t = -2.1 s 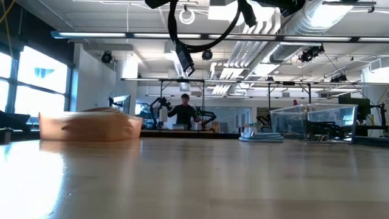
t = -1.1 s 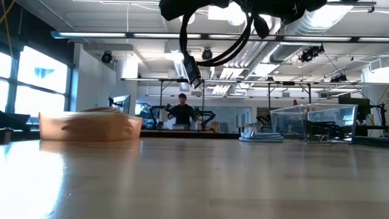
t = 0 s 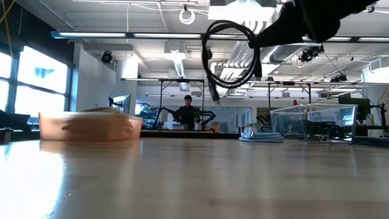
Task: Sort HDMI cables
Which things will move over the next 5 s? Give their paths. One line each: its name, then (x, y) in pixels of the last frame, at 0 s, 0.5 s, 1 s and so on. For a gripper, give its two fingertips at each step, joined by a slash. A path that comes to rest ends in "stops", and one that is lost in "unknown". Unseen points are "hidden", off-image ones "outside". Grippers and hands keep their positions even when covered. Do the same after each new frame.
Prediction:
coiled black cable: (230, 56) (260, 68) (289, 80) (312, 92) (305, 105) (299, 116) stops
robot's right gripper: (249, 45)/(249, 45) (288, 40)/(288, 40) (308, 60)/(308, 60) (316, 78)/(317, 78) (307, 84)/(313, 81) (262, 66)/(264, 66) (240, 66)/(244, 68) (240, 102)/(245, 103) (239, 108)/(245, 108) (241, 122)/(247, 122) (244, 134)/(250, 132)

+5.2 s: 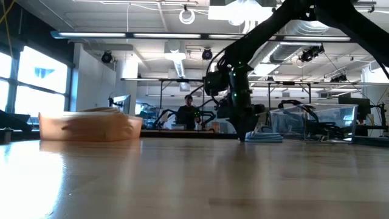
coiled light blue cable: (261, 137) (253, 115) (245, 93) (236, 71) (244, 32) (255, 16) (264, 6) (264, 2) hidden hidden hidden
robot's left gripper: outside outside outside outside (126, 17)/(118, 25) (145, 7)/(138, 16) outside (195, 9)/(191, 17) outside outside outside
robot's right gripper: (245, 140)/(251, 138) (247, 148)/(248, 148) (245, 140)/(245, 139) (237, 77)/(237, 77) (244, 8)/(242, 11) outside/(265, 3) outside outside outside outside outside

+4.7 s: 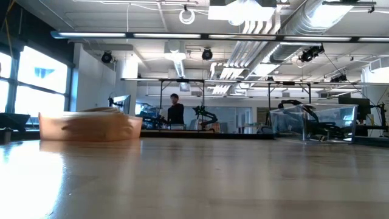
coiled light blue cable: hidden hidden hidden hidden (297, 2) (286, 10) (242, 13) (175, 31) (138, 53) (118, 72) (120, 90)
robot's left gripper: outside outside outside outside outside outside outside outside (128, 41)/(128, 41) (112, 55)/(112, 55) (115, 71)/(115, 71)

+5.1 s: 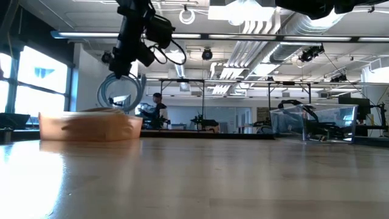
coiled light blue cable: (121, 93) (116, 104) (114, 104) (111, 103) (114, 101) (114, 104) (110, 108) (108, 111) stops
robot's left gripper: (118, 74)/(117, 75) (115, 86)/(115, 87) (111, 87)/(111, 87) (110, 85)/(109, 86) (114, 81)/(113, 82) (118, 77)/(111, 82) (115, 82)/(105, 85) (110, 47)/(99, 46) outside outside outside
robot's right gripper: outside/(275, 1) outside/(276, 4) outside/(276, 7) (288, 1)/(276, 9) (288, 1)/(276, 9) (289, 4)/(276, 12) (289, 4)/(276, 12) (289, 5)/(276, 13) outside outside outside

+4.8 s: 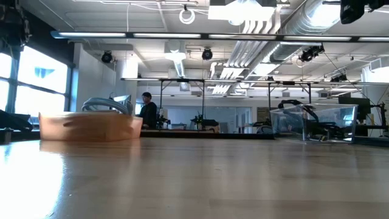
robot's left gripper: outside (72, 3)/(59, 2) outside outside outside (46, 17)/(10, 19) (70, 28)/(39, 31) (81, 39)/(55, 42) (80, 47)/(52, 51) (80, 50)/(52, 54) (80, 51)/(52, 55)
robot's right gripper: outside outside (333, 17)/(333, 17) (333, 9)/(333, 9) (337, 5)/(337, 5) (338, 4)/(338, 4) (324, 22)/(324, 22) (310, 35)/(310, 35) (305, 33)/(305, 33) (307, 24)/(307, 24) (308, 20)/(308, 20)

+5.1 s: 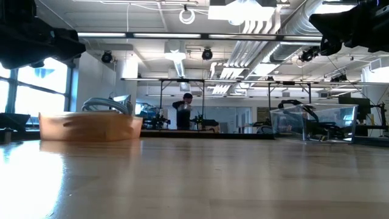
robot's left gripper: (80, 51)/(52, 55) (76, 44)/(46, 48) (72, 11)/(42, 11) outside (82, 24)/(59, 24) (98, 44)/(87, 39) (99, 53)/(90, 47) (99, 53)/(90, 48) (98, 52)/(88, 46) (94, 49)/(93, 49) (88, 46)/(87, 45)
robot's right gripper: (310, 19)/(310, 19) (313, 22)/(313, 22) (313, 25)/(313, 25) (313, 25)/(313, 25) (313, 25)/(313, 25) (310, 30)/(310, 30) stops

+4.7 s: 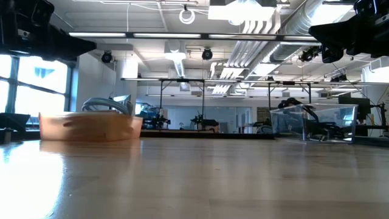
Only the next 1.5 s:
robot's left gripper: (94, 49)/(93, 49) (88, 45)/(86, 45) stops

